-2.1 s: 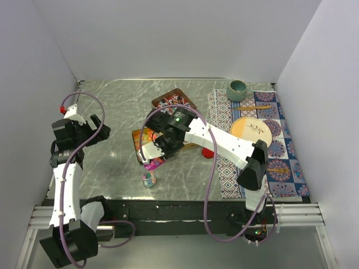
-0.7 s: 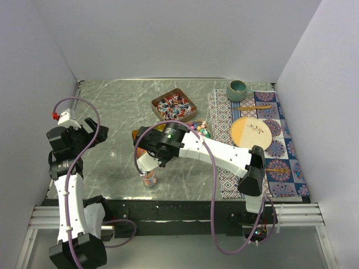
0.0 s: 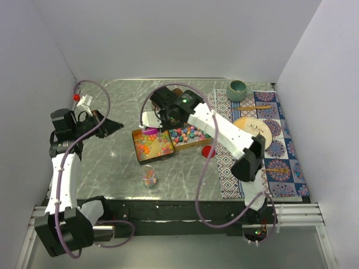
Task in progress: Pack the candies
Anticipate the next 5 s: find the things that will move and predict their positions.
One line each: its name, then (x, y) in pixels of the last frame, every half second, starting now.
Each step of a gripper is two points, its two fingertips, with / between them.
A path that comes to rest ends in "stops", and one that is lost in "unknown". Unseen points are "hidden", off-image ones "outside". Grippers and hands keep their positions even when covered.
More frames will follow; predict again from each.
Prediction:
magenta plastic scoop: (156, 129) (137, 123) (142, 112) (157, 131) (151, 127) (148, 127) (154, 127) (159, 131) (159, 140) (157, 149) (153, 152)
robot's left gripper: (123, 125)/(123, 125) (133, 132)/(133, 132) (123, 113)/(128, 112) (120, 141)/(121, 139) (138, 131)/(138, 131) (137, 122)/(137, 122) (111, 126)/(111, 126) (114, 137)/(114, 137) (119, 144)/(119, 144) (122, 144)/(122, 144) (123, 148)/(123, 148)
robot's right gripper: (175, 126)/(174, 121) (148, 126)/(148, 121) (155, 115)/(156, 109) (175, 128)/(174, 124) (168, 122)/(166, 117) (159, 120)/(158, 115) (170, 122)/(168, 118) (176, 120)/(174, 116) (171, 124)/(168, 120) (169, 134)/(166, 131) (163, 137)/(159, 133)

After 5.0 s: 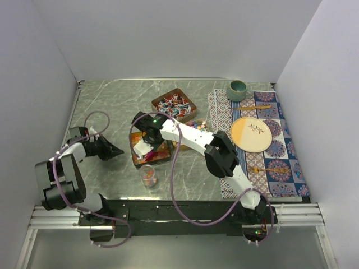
magenta plastic scoop: (153, 152) (153, 155) (152, 155) (151, 155) (155, 153) (157, 149) (158, 143) (160, 136) (160, 139) (158, 156) (157, 160)
robot's left gripper: (123, 152)/(123, 152) (133, 164)/(133, 164) (133, 160)/(133, 160) (132, 154)/(132, 154) (133, 152)/(133, 152) (132, 148)/(132, 148) (130, 148)/(130, 148) (127, 145)/(127, 145) (116, 136)/(127, 127) (106, 128)/(120, 122) (105, 126)/(119, 121)
robot's right gripper: (163, 137)/(160, 134) (162, 140)/(158, 138) (161, 145)/(157, 143) (161, 149)/(158, 146) (165, 151)/(162, 148) (169, 146)/(166, 142) (171, 147)/(168, 143) (174, 139)/(172, 135) (173, 135)/(172, 129) (179, 149)/(175, 145) (173, 145)/(169, 141)

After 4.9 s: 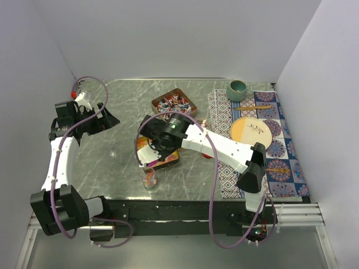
magenta plastic scoop: (157, 160) hidden hidden (156, 120) (153, 118) (169, 110) (193, 106) (202, 101) (203, 101) (198, 100) (180, 112)
tin of lollipops: (174, 106) (174, 106) (174, 106) (174, 106) (174, 106) (174, 106) (174, 106) (173, 108) (170, 110) (162, 112) (158, 116)
robot's left gripper: (105, 126)/(119, 121) (105, 126)/(119, 120) (107, 126)/(119, 119) (124, 112)/(125, 111) (145, 118)/(145, 118) (139, 97)/(143, 94) (151, 105)/(162, 100) (154, 112)/(161, 110) (152, 109)/(153, 109) (142, 110)/(143, 109) (139, 114)/(140, 114)
robot's right gripper: (174, 145)/(170, 140) (173, 146)/(169, 142) (177, 146)/(173, 142) (179, 125)/(177, 120) (166, 120)/(166, 115) (180, 109)/(180, 104) (204, 107)/(205, 103) (213, 104)/(215, 100) (213, 106)/(215, 102) (208, 107)/(210, 102) (191, 109)/(191, 105)

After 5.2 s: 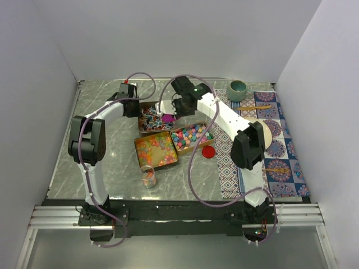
magenta plastic scoop: (173, 117) (169, 113) (166, 116) (162, 118) (160, 118) (161, 118) (170, 116) (170, 117) (163, 121) (162, 124) (160, 125)
robot's left gripper: (140, 116)/(141, 115) (131, 122)/(145, 116) (121, 133)/(134, 123) (127, 139)/(138, 127) (131, 137)/(141, 125) (132, 135)/(142, 123) (133, 135)/(143, 123) (133, 135)/(142, 123) (133, 134)/(142, 122) (133, 133)/(143, 121) (132, 132)/(142, 120)
robot's right gripper: (187, 113)/(186, 108) (185, 103)/(182, 99) (177, 103)/(173, 100) (172, 106)/(169, 103) (171, 110)/(167, 107) (172, 109)/(169, 105) (183, 104)/(179, 101) (178, 107)/(175, 105) (171, 116)/(168, 113) (171, 119)/(168, 116) (170, 121)/(167, 118)

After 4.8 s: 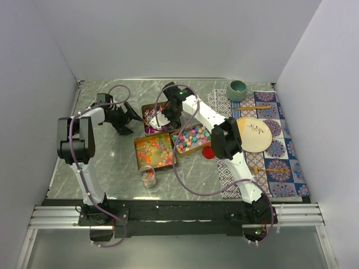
magenta plastic scoop: (159, 125) (160, 125) (162, 123) (164, 117) (168, 111) (168, 141) (166, 157) (163, 161) (163, 163) (163, 159) (163, 153)
robot's left gripper: (133, 132)/(143, 120) (131, 131)/(142, 121) (130, 130)/(141, 120) (122, 117)/(132, 110) (107, 116)/(120, 109) (95, 121)/(110, 113) (95, 123)/(110, 115) (95, 128)/(110, 121) (94, 129)/(109, 121) (104, 128)/(116, 121) (127, 132)/(127, 132)
robot's right gripper: (170, 121)/(167, 117) (172, 123)/(169, 120) (172, 123)/(171, 119) (175, 120)/(174, 116) (178, 112)/(178, 107) (181, 139)/(179, 134) (186, 158)/(183, 153) (179, 155)/(176, 150) (181, 154)/(178, 149) (180, 150)/(178, 145) (182, 146)/(180, 141)

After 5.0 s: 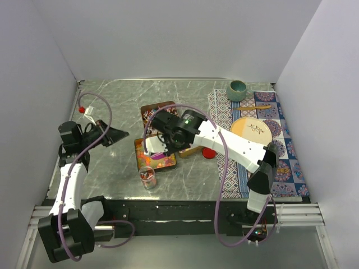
magenta plastic scoop: (163, 153) (152, 135) (165, 127) (201, 123) (213, 123) (208, 129) (200, 135) (194, 140) (190, 142) stops
robot's left gripper: (128, 133)/(128, 133) (139, 134)/(139, 134) (132, 110)/(138, 111) (131, 131)/(140, 128) (128, 130)/(138, 127) (128, 130)/(138, 127) (128, 130)/(138, 127) (125, 131)/(135, 127) (121, 132)/(131, 127) (116, 131)/(126, 125) (114, 130)/(125, 124)
robot's right gripper: (182, 145)/(180, 140) (160, 130)/(159, 125) (197, 127)/(196, 121) (221, 115)/(220, 110) (224, 116)/(221, 112) (219, 120)/(217, 116) (213, 129)/(210, 125) (205, 131)/(203, 128) (201, 133)/(197, 130) (201, 137)/(198, 134) (201, 139)/(200, 135)

